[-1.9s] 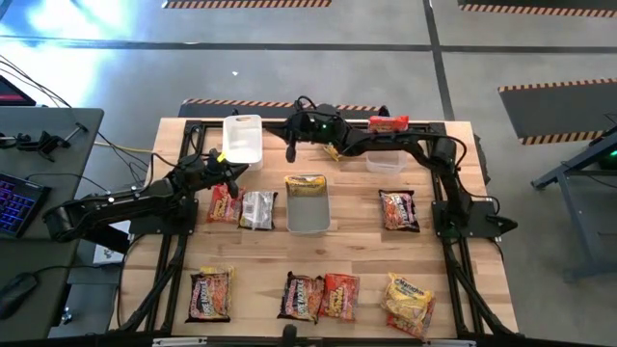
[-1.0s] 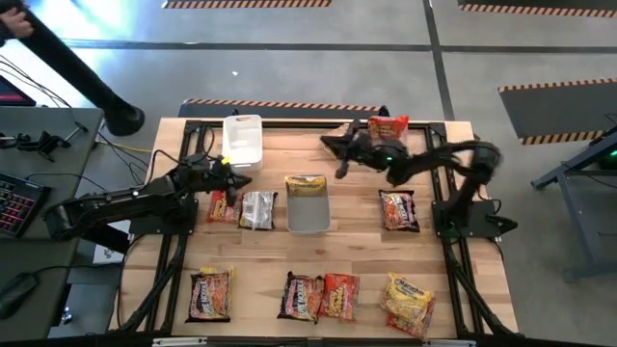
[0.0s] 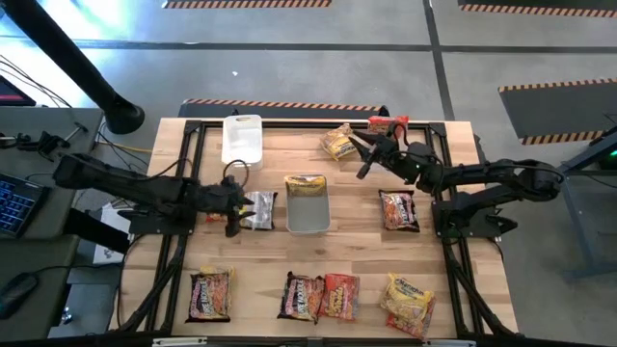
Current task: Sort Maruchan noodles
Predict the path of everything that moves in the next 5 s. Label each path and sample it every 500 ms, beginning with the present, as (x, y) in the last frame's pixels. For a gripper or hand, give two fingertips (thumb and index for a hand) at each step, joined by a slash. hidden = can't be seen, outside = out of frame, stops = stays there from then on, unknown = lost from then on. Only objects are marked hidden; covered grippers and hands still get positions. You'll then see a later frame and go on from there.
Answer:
black and silver yakisoba packet: (257, 210) (257, 210) (257, 211) (258, 216) (259, 222) (259, 227) (259, 231) (260, 233) stops
hand on the right: outside outside outside outside outside outside outside (56, 88)/(64, 93) outside outside (151, 115)/(159, 118)
robot's left gripper: (253, 205)/(255, 214) (249, 212)/(251, 225) (251, 215)/(251, 223) (250, 225)/(250, 225) (249, 220)/(249, 220) (250, 212)/(250, 212) (255, 221)/(256, 228) (261, 232)/(262, 247) (260, 244)/(260, 247) (259, 243)/(259, 243) (261, 238)/(261, 238)
robot's right gripper: (349, 137)/(352, 132) (349, 137)/(352, 133) (349, 138)/(352, 133) (349, 137)/(352, 132) (344, 143)/(348, 137) (320, 171)/(323, 155) (310, 175)/(312, 159) (311, 171)/(314, 155) (311, 171)/(314, 155) (307, 217)/(306, 200) (285, 238)/(282, 219)

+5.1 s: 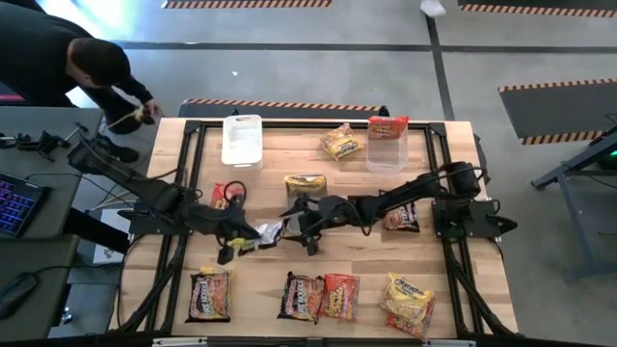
black and silver yakisoba packet: (262, 236) (263, 232) (264, 230) (267, 219) (269, 207) hidden hidden hidden hidden hidden hidden
hand on the right: (151, 115)/(159, 118) (143, 113)/(150, 115) (135, 108)/(141, 111) (131, 107)/(138, 110) (134, 115)/(141, 118) (135, 117)/(142, 122) (139, 119)/(146, 124) (151, 115)/(159, 117) (137, 125)/(144, 130) (143, 135)/(150, 138) outside
robot's left gripper: (260, 236)/(260, 236) (262, 230)/(262, 230) (264, 226)/(264, 226) (252, 212)/(252, 221) (251, 202)/(250, 220) (261, 196)/(262, 215) (266, 196)/(266, 214) (262, 197)/(263, 211) (261, 191)/(263, 212) (263, 196)/(265, 216) (260, 198)/(262, 218)
robot's right gripper: (282, 237)/(279, 218) (276, 233)/(272, 214) (275, 233)/(274, 227) (290, 215)/(290, 211) (280, 205)/(280, 202) (273, 203)/(273, 200) (272, 207)/(272, 204) (270, 211)/(270, 208) stops

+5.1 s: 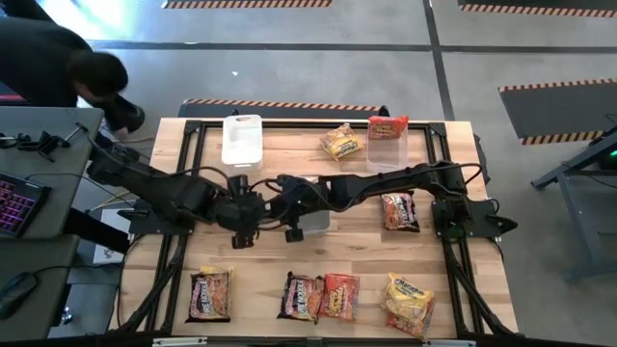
black and silver yakisoba packet: hidden hidden hidden (263, 201) (263, 188) (265, 180) (271, 176) (279, 180) (283, 183) (287, 181) (289, 180)
robot's left gripper: (258, 200)/(260, 221) (253, 203)/(255, 222) (255, 207)/(256, 214) (257, 196)/(258, 202) (257, 185)/(259, 191) (259, 175)/(261, 181) (267, 170)/(268, 176) (277, 179)/(277, 185) (282, 180)/(281, 186) (285, 179)/(285, 185) (288, 177)/(287, 183)
robot's right gripper: (269, 215)/(268, 211) (269, 218)/(268, 215) (269, 216)/(268, 208) (291, 202)/(290, 189) (293, 197)/(293, 185) (304, 177)/(304, 173) (317, 172)/(318, 169) (302, 188)/(303, 174) (299, 190)/(298, 176) stops

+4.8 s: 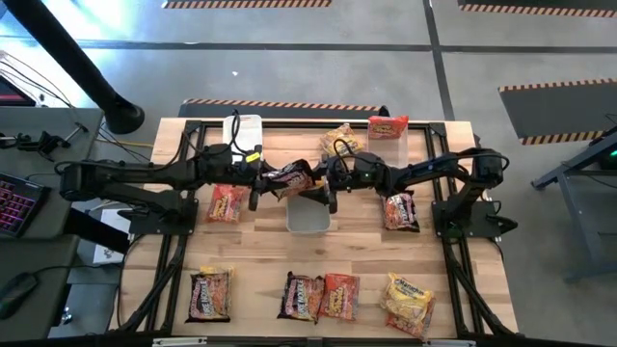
black and silver yakisoba packet: (289, 179) (288, 180) (287, 180) (288, 181) (288, 179) (281, 170) (272, 159) (257, 140) (245, 126) stops
hand on the left: outside outside outside outside outside outside outside outside (160, 331)/(156, 317) (184, 321)/(180, 306) (185, 319)/(181, 304)
robot's left gripper: (288, 177)/(288, 183) (288, 176)/(287, 185) (279, 174)/(279, 189) (285, 172)/(286, 187) (290, 176)/(290, 184) (284, 170)/(283, 172) (270, 158)/(270, 160) (250, 136)/(250, 137) (241, 123)/(241, 124) stops
robot's right gripper: (299, 192)/(297, 178) (298, 186)/(298, 181) (298, 187)/(298, 182) (298, 186)/(298, 181) (298, 187)/(298, 181) (298, 181)/(298, 175) stops

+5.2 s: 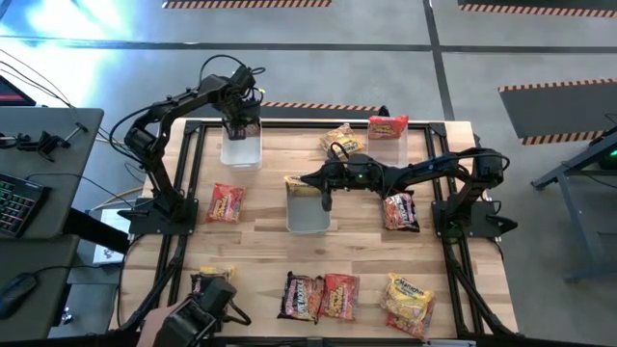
yellow Maruchan noodle packet: (407, 299) (407, 299) (407, 299) (407, 299) (407, 299) (407, 299) (407, 299) (407, 300) (402, 302) (398, 304) (382, 284)
robot's left gripper: (242, 120)/(242, 126) (240, 114)/(241, 120) (236, 103)/(238, 112) (261, 114)/(262, 119) (278, 145)/(278, 146) (278, 161)/(278, 162) (281, 169)/(281, 171) (282, 176)/(282, 177) stops
robot's right gripper: (301, 180)/(301, 179) (301, 180)/(301, 180) (301, 180)/(301, 180) (302, 182)/(302, 182) (306, 184)/(306, 184) (330, 207)/(330, 207) (386, 275)/(393, 267) (394, 297)/(401, 286) (396, 299)/(400, 291) (391, 291)/(391, 291) (373, 269)/(373, 269)

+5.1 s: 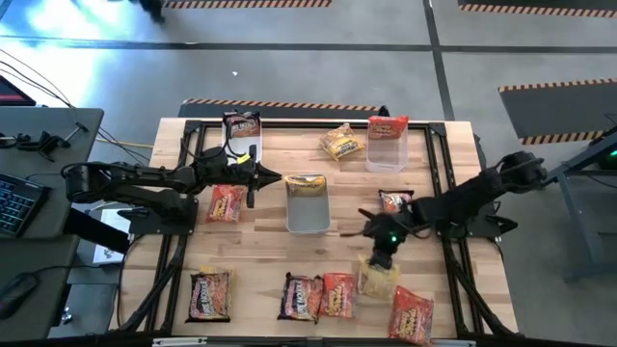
yellow Maruchan noodle packet: (378, 279) (371, 261) (363, 245) (352, 234) (349, 232) (349, 232) (348, 234) (346, 238) (340, 245) (335, 247) (333, 245)
robot's left gripper: (282, 177)/(282, 178) (282, 177)/(282, 179) (282, 178)/(282, 179) (283, 200)/(282, 204) (283, 202)/(282, 206) (283, 201)/(282, 205) (283, 200)/(283, 203) (283, 200)/(283, 203) (283, 199)/(283, 203) (294, 211)/(293, 221) (288, 213)/(287, 218)
robot's right gripper: (369, 262)/(369, 262) (363, 247)/(363, 247) (356, 236)/(356, 236) (347, 239)/(347, 239) (351, 225)/(354, 215) (349, 222)/(352, 213) (349, 225)/(351, 221) (348, 225)/(348, 225) (344, 235)/(344, 235) (339, 240)/(339, 240) (343, 230)/(350, 223)

